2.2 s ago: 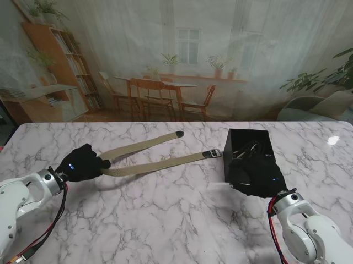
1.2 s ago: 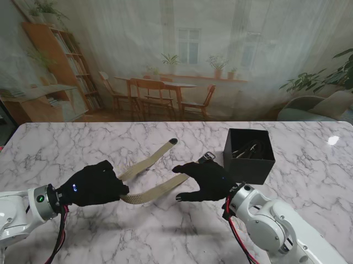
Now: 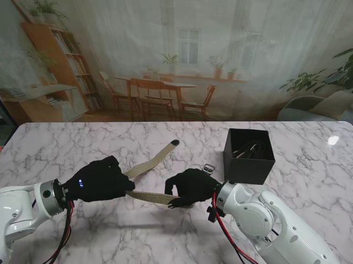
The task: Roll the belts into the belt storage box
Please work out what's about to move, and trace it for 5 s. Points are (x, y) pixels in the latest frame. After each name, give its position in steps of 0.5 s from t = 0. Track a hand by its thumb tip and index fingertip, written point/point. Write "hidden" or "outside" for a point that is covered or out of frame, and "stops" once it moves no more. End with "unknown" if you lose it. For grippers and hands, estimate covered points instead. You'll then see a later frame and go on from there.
beige woven belt: (159, 181) (161, 184) (158, 186) (158, 186) (158, 186) (157, 186) (156, 187) (158, 188) (160, 189) (156, 189) (146, 188)
left robot hand: (133, 186)/(127, 178) (124, 188)/(116, 180) (119, 191)/(112, 184) (120, 191)/(113, 184) (120, 192)/(113, 184) (118, 190)/(111, 183) (114, 190)/(107, 184) (109, 198)/(107, 188) (99, 209)/(114, 189) (94, 198)/(105, 186) (82, 189)/(88, 179)
right robot hand: (169, 206)/(168, 194) (195, 209)/(196, 200) (209, 206)/(207, 198) (205, 206)/(189, 194) (203, 213)/(191, 206) (203, 216)/(195, 213) (211, 216)/(206, 211) (221, 215)/(217, 209) (226, 214)/(222, 208) (227, 214)/(223, 207) (221, 211)/(218, 205)

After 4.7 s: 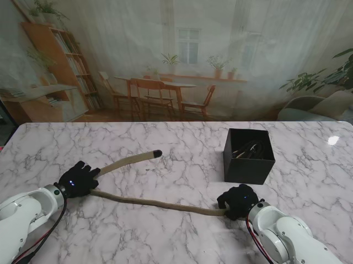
beige woven belt: (151, 189) (142, 186) (142, 184) (144, 184) (147, 186) stops
left robot hand: (90, 193)/(97, 183) (75, 186)/(82, 177) (72, 189)/(81, 173) (83, 178)/(91, 161) (117, 174)/(121, 159) (122, 176)/(125, 161) stops
right robot hand: (226, 214)/(222, 207) (217, 209)/(214, 202) (217, 210)/(215, 200) (222, 207)/(221, 196) (234, 212)/(236, 202) (236, 208)/(227, 196) (229, 207)/(222, 193) (238, 202)/(230, 190) (247, 206)/(229, 198) (246, 215)/(231, 206) (239, 217)/(232, 209)

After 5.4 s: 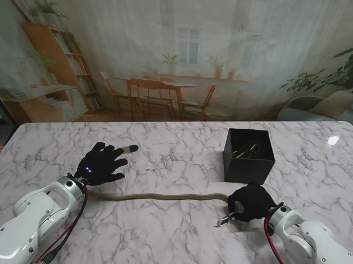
beige woven belt: (148, 186) (148, 185) (148, 184) (149, 184) (149, 184) (149, 184) (149, 185) (151, 184) (152, 184) (155, 186) (158, 186)
right robot hand: (233, 216)/(231, 209) (229, 212)/(219, 199) (228, 206)/(214, 195) (231, 208)/(220, 197) (233, 209)/(231, 201) (232, 208)/(227, 198) (230, 206)/(223, 194) (229, 207)/(223, 195) (228, 216)/(228, 206) (240, 217)/(233, 208) (239, 217)/(231, 211)

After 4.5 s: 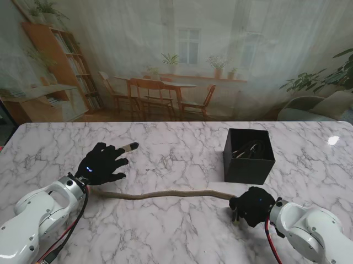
beige woven belt: (156, 186) (158, 186) (159, 188) (160, 188) (161, 188) (164, 188) (169, 188) (171, 189) (172, 190) stops
left robot hand: (125, 176)/(127, 162) (125, 175)/(127, 161) (129, 176)/(131, 162) (132, 177)/(134, 163) (133, 179)/(135, 166) stops
right robot hand: (240, 217)/(233, 208) (239, 217)/(231, 211) (234, 217)/(229, 208) (230, 214)/(221, 202) (227, 212)/(217, 202) (230, 219)/(223, 211) (235, 222)/(225, 213) (235, 217)/(225, 210) (231, 216)/(221, 207) (227, 214)/(217, 204) (225, 212)/(217, 207)

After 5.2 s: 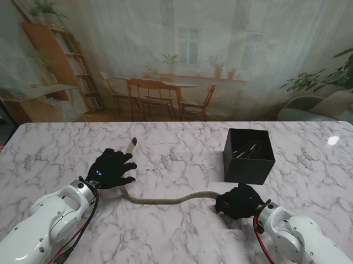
beige woven belt: (175, 191) (180, 191) (184, 190) (184, 190) (185, 191) (184, 193) (183, 194) (183, 191) (185, 192) (190, 194) (194, 195)
right robot hand: (224, 212)/(218, 210) (225, 218)/(220, 207) (232, 212)/(222, 201) (233, 211)/(222, 203) (235, 213)/(223, 208) (232, 215)/(223, 207) (229, 214)/(219, 204) (225, 213)/(214, 204) (226, 215)/(216, 213) (230, 223)/(219, 214) (234, 221)/(221, 213)

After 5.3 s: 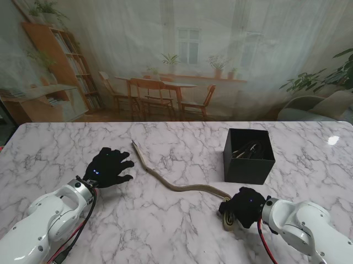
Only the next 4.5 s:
right robot hand: (236, 217)/(222, 211) (236, 219)/(223, 216) (235, 224)/(223, 220) (231, 227)/(221, 217) (226, 224)/(213, 211) (223, 221)/(209, 210) (222, 219)/(208, 212) (221, 215)/(208, 210) (221, 215)/(207, 208) (222, 215)/(205, 202)

